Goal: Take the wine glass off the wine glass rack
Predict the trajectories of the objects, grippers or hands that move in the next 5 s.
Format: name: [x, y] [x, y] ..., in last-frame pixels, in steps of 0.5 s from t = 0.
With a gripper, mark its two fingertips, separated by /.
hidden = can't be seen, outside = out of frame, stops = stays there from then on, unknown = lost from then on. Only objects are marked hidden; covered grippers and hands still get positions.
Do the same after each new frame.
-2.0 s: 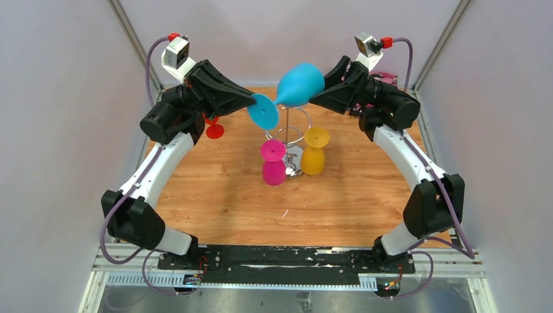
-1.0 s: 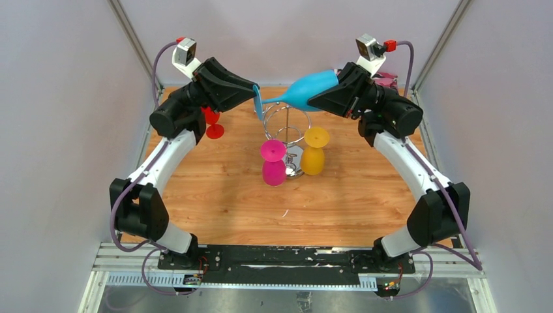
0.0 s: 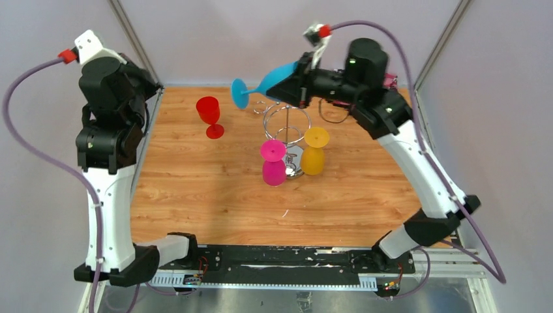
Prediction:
blue plastic wine glass: [274, 83] [222, 137] [217, 162] [218, 177] [222, 182] stops
robot's left gripper: [145, 71]/[146, 70] [114, 109]/[115, 109] [125, 118]/[126, 117] [133, 120]/[134, 120] [139, 123]/[140, 123] [140, 122]/[141, 122] [142, 121]/[143, 120] [173, 111]/[174, 111] [193, 108]/[194, 108] [198, 107]/[199, 107] [199, 109]/[200, 109]
robot's right gripper: [268, 90]/[269, 89] [220, 146]/[220, 145] [214, 176]/[215, 175] [219, 195]/[219, 194] [222, 199]/[222, 198] [220, 203]/[225, 186] [220, 181]/[227, 163] [273, 155]/[284, 143] [314, 151]/[324, 147] [328, 139]/[335, 142] [323, 138]/[329, 141]

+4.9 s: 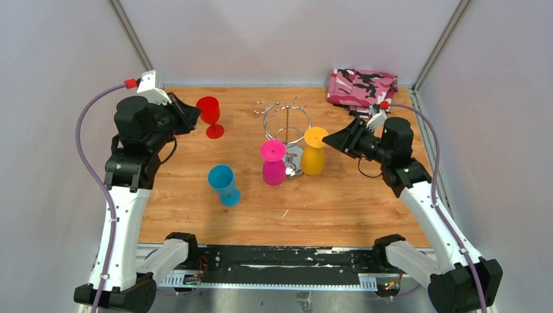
yellow plastic wine glass: [314, 152] [314, 152] [314, 149] [323, 144] [328, 145] [344, 117] [328, 70] [300, 52] [270, 72] [253, 83] [240, 93]
robot's left gripper: [199, 109]/[200, 109] [200, 109]/[200, 109] [201, 109]/[201, 109] [202, 111]/[202, 111] [203, 111]/[203, 111] [205, 109]/[205, 109] [244, 72]/[245, 73] [250, 71]/[249, 75] [249, 73]/[243, 85] [243, 79]/[238, 92] [234, 98]/[233, 101]
robot's right gripper: [324, 138]/[329, 141] [323, 140]/[328, 143] [320, 138]/[322, 140] [325, 137]/[325, 137] [330, 139]/[330, 139] [358, 121]/[358, 121] [338, 65]/[338, 65] [334, 60]/[334, 60] [309, 78]/[309, 78] [293, 87]/[293, 87] [287, 90]/[287, 90]

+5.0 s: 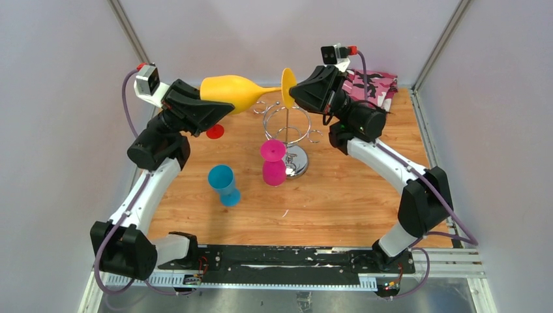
yellow plastic wine glass: [239, 93] [226, 91] [169, 48] [162, 104] [178, 128] [204, 134] [214, 138] [214, 141] stops
robot's left gripper: [234, 100]/[233, 102] [225, 100]/[225, 101] [182, 55]/[183, 56] [160, 89]/[161, 88] [187, 122]/[188, 122] [212, 129]/[213, 129] [222, 131]/[223, 131] [224, 141]/[225, 141] [224, 144]/[226, 144] [221, 140]/[228, 140] [215, 100]/[225, 100]
robot's right gripper: [287, 89]/[287, 89] [292, 89]/[271, 91] [315, 88]/[294, 88] [315, 96]/[312, 90] [312, 106]/[320, 101] [313, 107]/[323, 103] stops

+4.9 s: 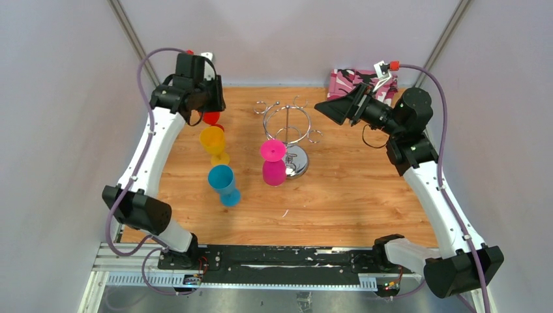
pink plastic wine glass: [274, 163] [274, 163] [274, 163] [274, 162] [275, 162] [277, 160] [277, 157] [274, 152] [271, 153] [265, 159] [292, 134]
robot's left gripper: [216, 106]/[225, 106] [217, 107]/[229, 113] [211, 125]/[222, 142] [211, 131]/[221, 150] [212, 133]/[223, 151] [212, 133]/[223, 151] [212, 132]/[223, 150] [215, 133]/[223, 146] [214, 132]/[224, 147] [215, 129]/[225, 143] [214, 103]/[227, 109]
robot's right gripper: [316, 105]/[325, 103] [315, 134]/[323, 130] [298, 163]/[304, 160] [282, 153]/[288, 155] [278, 150]/[281, 151] [280, 149]/[280, 149] [280, 148]/[280, 148] [277, 141]/[277, 141] [274, 143]/[274, 143] [265, 152]/[265, 152] [286, 139]/[286, 139]

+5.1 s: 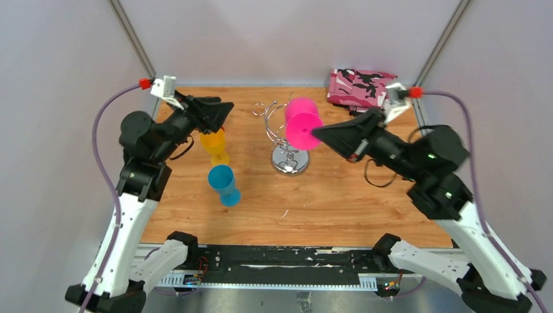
pink plastic wine glass: [303, 123] [304, 109] [291, 96] [284, 94] [269, 98] [257, 103] [238, 109] [229, 99] [199, 52] [172, 39] [167, 64]
robot's left gripper: [220, 98]/[232, 102] [245, 88]/[253, 91] [264, 81]/[259, 87] [256, 84]/[248, 97] [255, 87]/[247, 99] [241, 102]/[234, 116] [235, 114]/[233, 118] [236, 116]/[234, 118] [194, 47]/[196, 49] [197, 44]/[200, 42] [170, 49]/[173, 48]
robot's right gripper: [310, 128]/[310, 128] [313, 119]/[313, 119] [308, 118]/[308, 118] [308, 118]/[308, 118] [292, 116]/[292, 116] [296, 111]/[296, 111] [284, 100]/[284, 100] [292, 104]/[281, 101] [310, 106]/[293, 101] [318, 104]/[303, 102] [319, 102]/[307, 102]

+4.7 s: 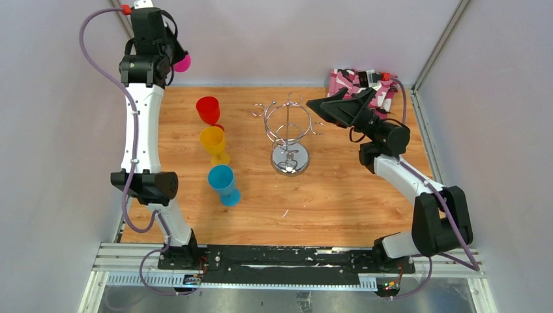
pink plastic wine glass: [168, 57] [167, 71] [172, 85] [174, 90] [182, 95] [177, 120] [173, 139] [172, 155] [172, 160] [174, 162] [177, 165]
robot's left gripper: [177, 50]/[179, 49] [174, 64]/[176, 62] [177, 79]/[180, 78] [180, 83]/[182, 82] [193, 87]/[196, 87] [185, 114]/[187, 113] [176, 132]/[178, 130] [179, 151]/[181, 149] [178, 154]/[180, 152] [178, 151]/[180, 150] [181, 154]/[183, 153]

